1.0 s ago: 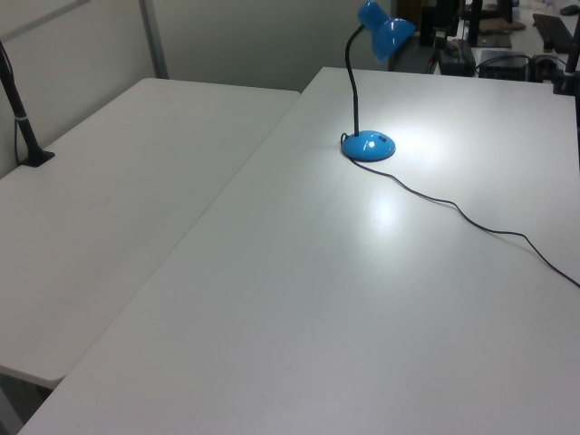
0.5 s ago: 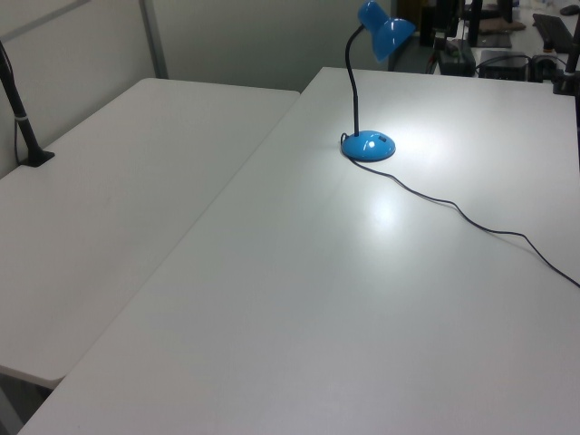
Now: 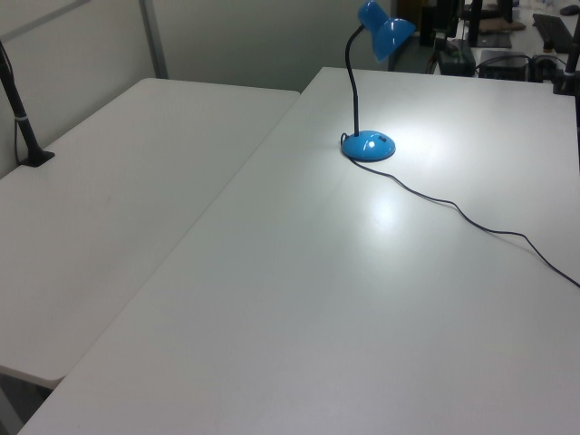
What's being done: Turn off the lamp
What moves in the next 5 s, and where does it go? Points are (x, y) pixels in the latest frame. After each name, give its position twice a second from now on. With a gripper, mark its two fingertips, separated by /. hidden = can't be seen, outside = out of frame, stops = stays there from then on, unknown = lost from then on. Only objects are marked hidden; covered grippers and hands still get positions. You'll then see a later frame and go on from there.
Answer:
gripper: (450, 37)/(440, 50) (458, 50)/(461, 67) (447, 89)/(448, 96) (419, 122)/(419, 123) (402, 134)/(402, 134) (392, 134)/(392, 134) (387, 139)/(387, 139) (385, 140)/(384, 140) (391, 148)/(391, 148) (430, 126)/(428, 130) (462, 71)/(459, 80)

